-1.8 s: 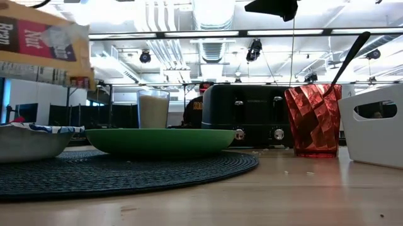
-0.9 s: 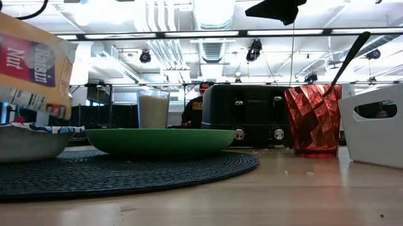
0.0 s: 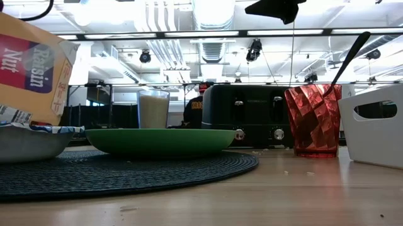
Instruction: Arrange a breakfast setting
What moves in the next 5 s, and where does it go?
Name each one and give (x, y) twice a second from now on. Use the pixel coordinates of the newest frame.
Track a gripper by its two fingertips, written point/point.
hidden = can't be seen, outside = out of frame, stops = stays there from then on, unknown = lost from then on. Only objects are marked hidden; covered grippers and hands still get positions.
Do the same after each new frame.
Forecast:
Raisin Nut Bran cereal box: (31, 72) (28, 72) (26, 67) (25, 68) (24, 67) (25, 66) (25, 66) (24, 65) (24, 62) stops
robot's right gripper: outside/(244, 11) outside/(244, 11) outside/(245, 14) outside/(245, 15) outside/(245, 15) outside/(245, 15) outside/(245, 16) stops

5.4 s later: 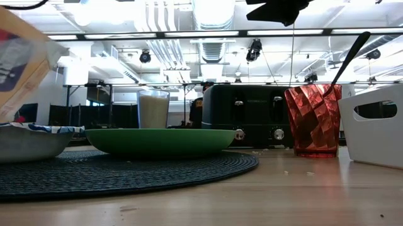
Raisin Nut Bran cereal box: (23, 62) (22, 60) (23, 61) (24, 64) (25, 65) (26, 65) (25, 64) (23, 57) (23, 59) (21, 51) (20, 47)

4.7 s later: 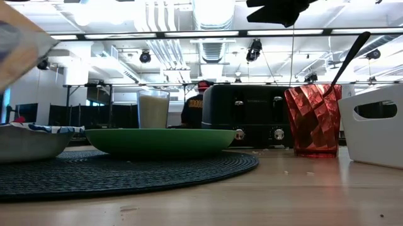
Raisin Nut Bran cereal box: (20, 45) (20, 48) (20, 50) (21, 52) (21, 54) (23, 60) (25, 64) stops

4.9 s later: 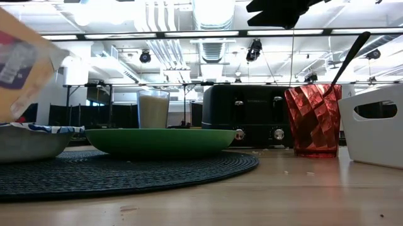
Raisin Nut Bran cereal box: (24, 65) (29, 62) (33, 58) (30, 58) (28, 58) (25, 60) (25, 60) (25, 60) (26, 60) (28, 59) (40, 54)

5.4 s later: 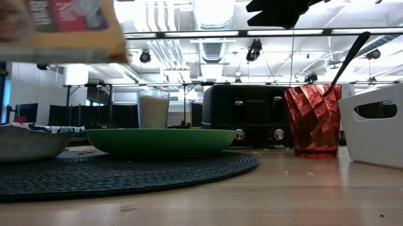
Raisin Nut Bran cereal box: (58, 30) (111, 21) (149, 23) (167, 29) (163, 30) (150, 31) (137, 31) (119, 58) (105, 81) (107, 84) (111, 88)
robot's left gripper: outside outside outside (141, 6)/(141, 5) (148, 1)/outside outside outside (98, 24)/(98, 24) (97, 67)/(97, 67) (97, 74)/(97, 74) (99, 84)/(99, 84)
robot's right gripper: (246, 10)/(247, 23) outside/(229, 11) outside outside outside outside outside (218, 4)/(225, 13) (218, 8)/(225, 18) (247, 47)/(253, 56) (313, 55)/(314, 55)

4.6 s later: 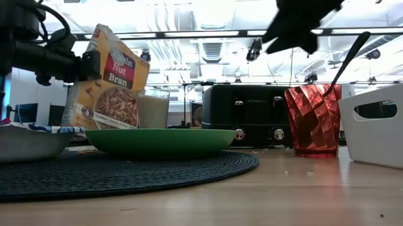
robot's left gripper: (97, 76)/(97, 76) (99, 85)/(99, 85) (96, 92)/(101, 91) (81, 93)/(94, 94) (85, 79)/(97, 77) (81, 64)/(91, 60) (81, 58)/(90, 52) (78, 54)/(87, 47) stops
robot's right gripper: (260, 44)/(264, 53) (316, 61)/(316, 61) (319, 69)/(319, 69) (315, 69)/(315, 69) (302, 65)/(302, 65) (268, 55)/(268, 55) (232, 65)/(241, 67) (231, 86)/(241, 85) (232, 95)/(235, 94) (233, 84)/(234, 84) (234, 60)/(234, 60)

